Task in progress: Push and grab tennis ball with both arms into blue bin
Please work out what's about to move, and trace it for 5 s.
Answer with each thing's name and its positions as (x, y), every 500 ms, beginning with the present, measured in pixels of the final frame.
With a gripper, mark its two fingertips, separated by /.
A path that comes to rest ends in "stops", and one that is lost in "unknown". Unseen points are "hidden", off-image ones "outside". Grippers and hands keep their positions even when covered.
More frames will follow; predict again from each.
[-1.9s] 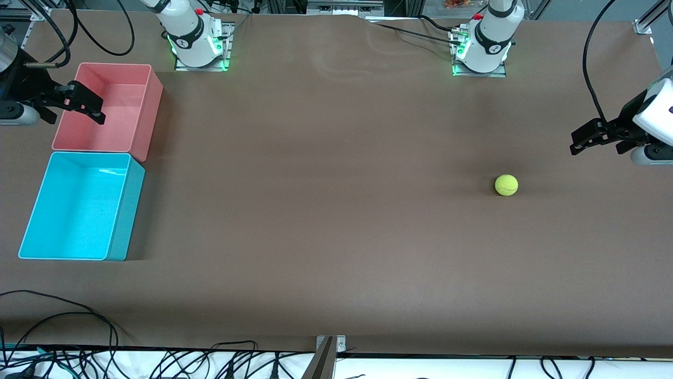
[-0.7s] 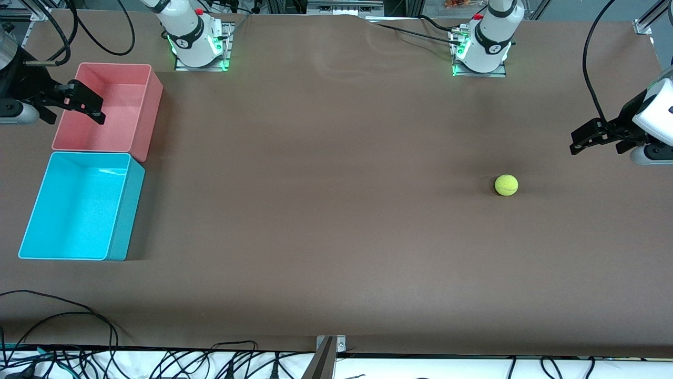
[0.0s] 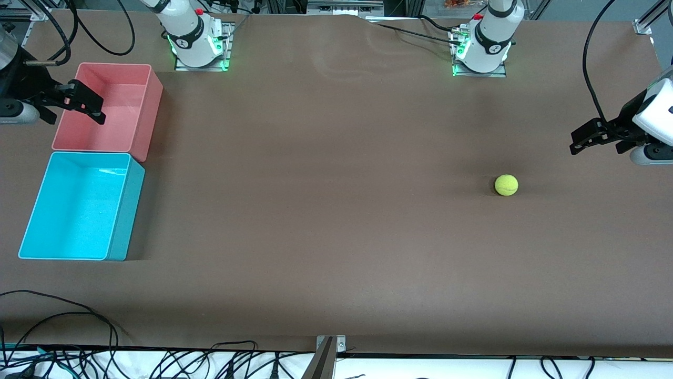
robot's left gripper: (574, 150)/(616, 149) (574, 150)/(616, 149) (574, 150)/(616, 149) (574, 150)/(615, 149) (573, 150)/(615, 149) (573, 149)/(614, 148) (572, 149)/(614, 148) (568, 151)/(610, 150) (567, 153)/(606, 152) (578, 150)/(584, 150) (577, 152)/(577, 151)
robot's right gripper: (56, 120)/(101, 120) (59, 120)/(104, 120) (61, 120)/(106, 119) (62, 120)/(107, 119) (62, 120)/(107, 119) (61, 120)/(106, 119) (48, 112)/(96, 111) (49, 112)/(96, 111) (48, 106)/(94, 106) (43, 103)/(89, 104) (43, 103)/(89, 104)

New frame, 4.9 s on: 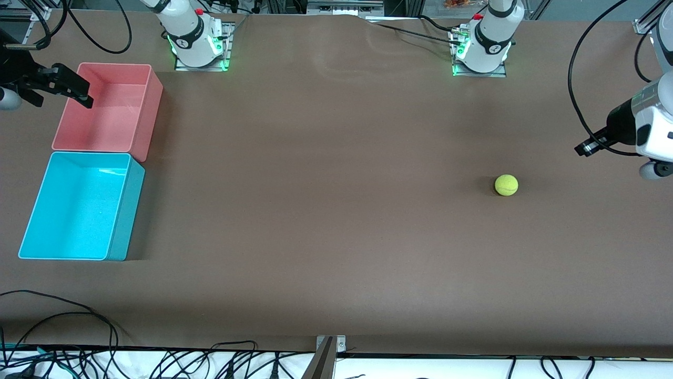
yellow-green tennis ball: (507, 185) (507, 185) (507, 185) (507, 185) (507, 185) (503, 185) (482, 185) (461, 185) (392, 188) (311, 192) (230, 196)
robot's left gripper: (578, 150)/(579, 150) (587, 160)/(587, 160) (560, 184)/(560, 183) (533, 184)/(533, 183) (527, 187)/(527, 187) (532, 187)/(532, 187) (555, 183)/(555, 183) (493, 181)/(493, 180) (502, 177)/(502, 177) (538, 185)/(538, 185) (568, 187)/(568, 187)
robot's right gripper: (43, 103)/(89, 104) (43, 103)/(89, 104) (44, 103)/(90, 104) (45, 104)/(91, 105) (45, 104)/(91, 105) (45, 104)/(91, 105) (47, 104)/(92, 105) (47, 104)/(93, 105) (52, 105)/(97, 106) (62, 108)/(108, 108) (63, 111)/(108, 111)

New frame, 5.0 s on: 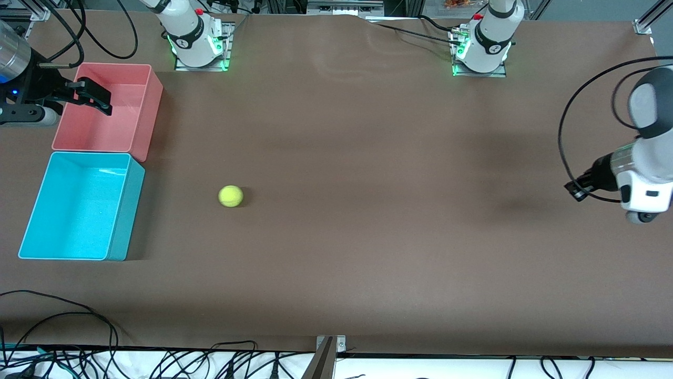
yellow-green tennis ball: (230, 196) (176, 201) (148, 206) (158, 210) (164, 211) (165, 211) (166, 212) (166, 212) (164, 211) (158, 211) (119, 196)
robot's left gripper: (568, 187)/(568, 187) (589, 175)/(589, 175) (577, 173)/(598, 170) (581, 174)/(620, 167) (573, 173)/(613, 168) (572, 170)/(611, 166) (570, 156)/(610, 153) (564, 148)/(607, 146) (570, 149)/(613, 146) stops
robot's right gripper: (63, 111)/(108, 111) (64, 115)/(108, 115) (74, 124)/(117, 124) (102, 163)/(141, 162) (119, 189)/(153, 188) (140, 206)/(170, 206) (144, 208)/(173, 208) (146, 212)/(175, 212) (151, 213)/(177, 213) (149, 215)/(169, 215) (113, 202)/(136, 199)

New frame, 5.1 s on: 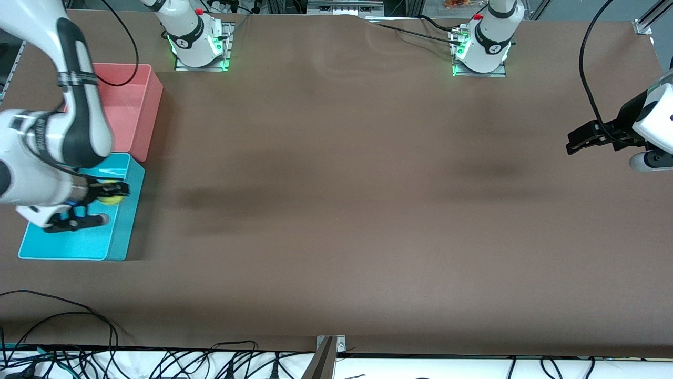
yellow-green tennis ball: (109, 192) (95, 190) (101, 188) stops
robot's right gripper: (101, 195)/(124, 192) (74, 191)/(96, 187) (92, 191)/(112, 188) (91, 193)/(116, 188) (70, 194)/(101, 187) (34, 178)/(70, 170) (19, 177)/(61, 166) (32, 152)/(72, 145) (50, 126)/(90, 121) stops

